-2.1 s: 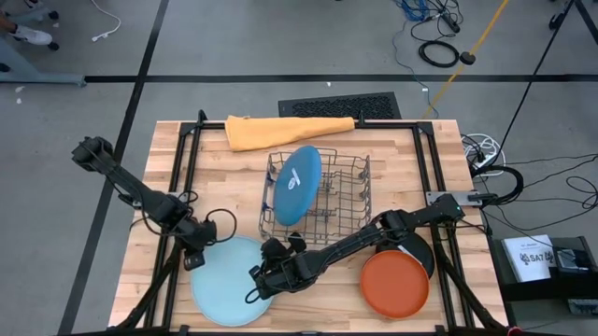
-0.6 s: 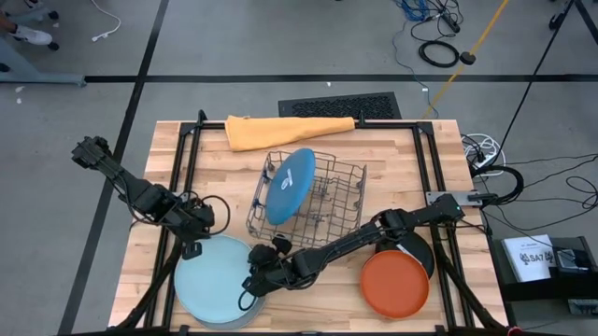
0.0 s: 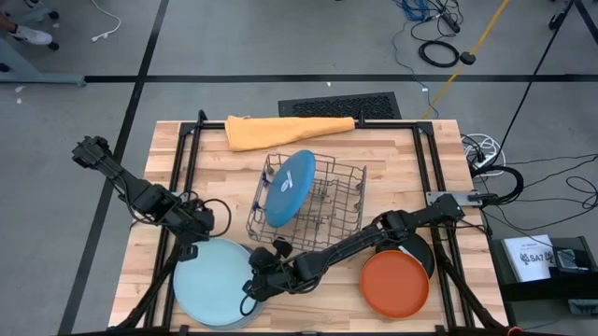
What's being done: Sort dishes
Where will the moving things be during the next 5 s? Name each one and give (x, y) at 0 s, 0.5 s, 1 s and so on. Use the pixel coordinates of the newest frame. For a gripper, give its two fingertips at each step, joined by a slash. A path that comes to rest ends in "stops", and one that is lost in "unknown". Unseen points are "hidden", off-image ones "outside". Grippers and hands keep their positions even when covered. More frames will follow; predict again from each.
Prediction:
light blue plate: (214, 282) (211, 283) (214, 285) (212, 279) (212, 269) (216, 261) (221, 252) (231, 240) (227, 222) (225, 217) (217, 217)
dark blue plate: (291, 189) (289, 187) (289, 187) (289, 192) (289, 196) (290, 200) (291, 203) (291, 203) (291, 203) (284, 202) (268, 199)
wire dish rack: (307, 203) (306, 203) (306, 204) (307, 208) (308, 211) stops
robot's left gripper: (209, 239)/(209, 240) (211, 239)/(209, 250) (214, 248)/(213, 248) (211, 244)/(211, 244) (207, 229)/(207, 229) (209, 224)/(209, 224) (212, 222)/(212, 222) (214, 213)/(214, 213) (201, 185)/(201, 185) (201, 183)/(201, 183) (191, 178)/(191, 178)
robot's right gripper: (250, 256)/(251, 256) (247, 255)/(247, 255) (248, 256)/(248, 255) (245, 270)/(253, 258) (251, 285)/(259, 269) (261, 312)/(265, 295) outside/(257, 321) (273, 296)/(273, 275) (305, 252)/(307, 247) (298, 206)/(298, 206) (268, 195)/(268, 195)

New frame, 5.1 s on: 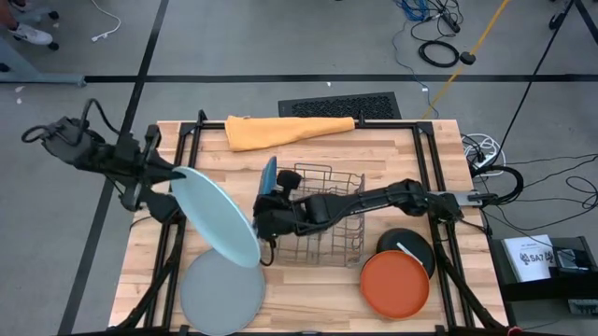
light blue plate: (215, 217) (215, 212) (215, 210) (221, 206) (233, 197) (255, 180) (263, 176) (267, 176) (266, 172) (276, 174) (295, 194)
robot's left gripper: (189, 176)/(189, 176) (189, 170)/(189, 170) (189, 168)/(189, 168) (189, 166)/(189, 166) (196, 164)/(196, 164) (214, 155)/(214, 155) (227, 158)/(227, 158) (226, 161)/(226, 161) (225, 160)/(225, 160) (221, 151)/(227, 165) (212, 159)/(214, 177)
robot's right gripper: (264, 194)/(264, 194) (258, 195)/(258, 195) (252, 194)/(252, 194) (260, 199)/(260, 199) (274, 213)/(274, 213) (306, 225)/(306, 225) (315, 212)/(317, 211) (318, 184)/(332, 173) (308, 166)/(309, 165) (324, 169)/(324, 169) (335, 187)/(335, 187)

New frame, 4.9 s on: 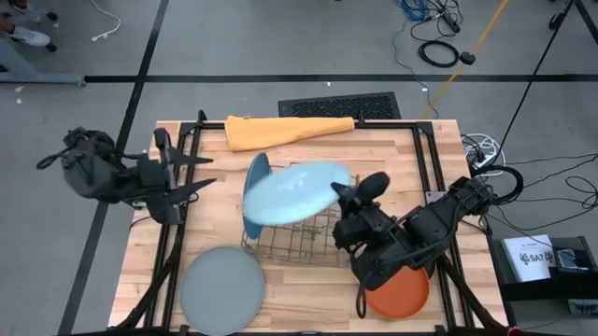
light blue plate: (296, 193) (288, 197) (281, 201) (273, 205) (266, 206) (261, 208) (261, 211) (259, 209) (254, 202) (248, 199) (242, 197)
dark blue plate: (257, 196) (257, 196) (257, 196) (257, 196) (250, 198) (242, 199) (239, 198) (238, 198) (236, 198) stops
wire dish rack: (302, 215) (302, 215) (302, 215) (302, 215) (296, 214) (290, 212) (287, 211) (287, 211) (284, 211) stops
robot's left gripper: (215, 160)/(218, 178) (207, 165)/(207, 184) (201, 169)/(199, 189) (192, 156)/(190, 175) stops
robot's right gripper: (332, 183)/(332, 183) (320, 188)/(320, 188) (294, 174)/(293, 174) (275, 173)/(275, 173) (274, 175)/(274, 175) (263, 173)/(262, 173) (259, 177)/(259, 177) (257, 177)/(256, 176) (255, 169)/(255, 169) (248, 170)/(242, 162) (238, 156)/(232, 144)

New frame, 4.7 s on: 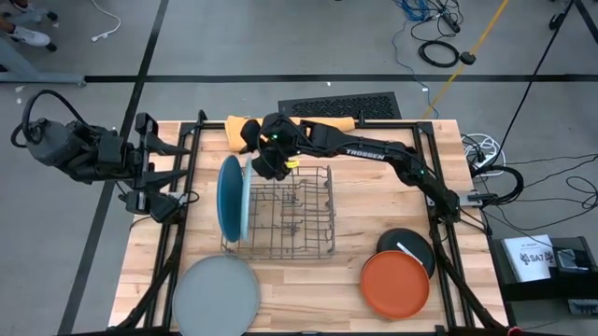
robot's left gripper: (192, 153)/(191, 172) (192, 153)/(191, 171) (192, 153)/(191, 172) (199, 162)/(198, 180) (216, 184)/(215, 200) (232, 212)/(231, 229) (242, 230)/(244, 247) (256, 250)/(258, 268) (256, 249)/(258, 267) (252, 266)/(252, 285) outside
robot's right gripper: (247, 162)/(239, 152) (238, 156)/(233, 144) (246, 168)/(237, 153) (265, 188)/(257, 173) (273, 242)/(267, 228) (270, 286)/(264, 276) (269, 313)/(261, 307) (260, 322)/(252, 315) (258, 318)/(251, 311) (253, 319)/(246, 312) (272, 332)/(264, 323)

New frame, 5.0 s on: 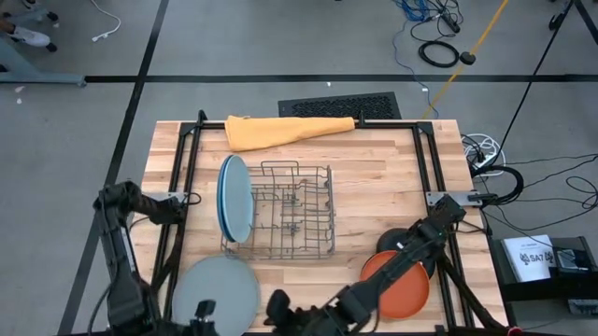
grey plate: (216, 299) (216, 299) (216, 299) (216, 299) (216, 296) (221, 296) (228, 297) (234, 298) (238, 298) (239, 304) (244, 312)
robot's left gripper: outside (226, 330)/outside (228, 334)/outside (231, 332)/outside (229, 327)/outside (229, 328)/outside outside outside outside outside outside
robot's right gripper: (272, 332)/(264, 323) (280, 332)/(274, 323) (280, 327)/(274, 318) (280, 327)/(274, 318) (280, 327)/(274, 318) (280, 327)/(274, 318) (280, 327)/(274, 318) (277, 323)/(271, 313) (269, 317)/(263, 307) (268, 320)/(268, 319) (278, 331)/(278, 331)

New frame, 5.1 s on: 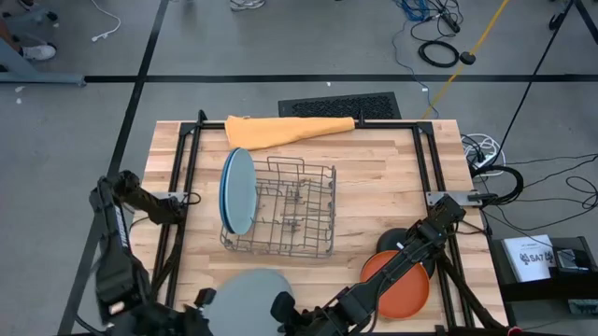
grey plate: (246, 313) (235, 294) (250, 222) (258, 179) (258, 174) (260, 182) (259, 189) (256, 194) (252, 195) stops
robot's left gripper: outside (203, 277)/(203, 286) (202, 251)/(204, 259) (204, 248)/(206, 257) (199, 241)/(201, 249) (193, 220)/(195, 228) (195, 208)/(197, 216) (195, 208)/(197, 215) (195, 208)/(197, 215) (199, 224)/(201, 232) (212, 263)/(213, 271)
robot's right gripper: (278, 329)/(278, 329) (270, 317)/(269, 317) (268, 241)/(268, 241) (254, 203)/(254, 203) (257, 198)/(258, 198) (259, 201)/(259, 201) (257, 205)/(258, 204) (251, 215)/(254, 213) (241, 223)/(250, 215) (240, 233)/(250, 221) (302, 277)/(306, 260)

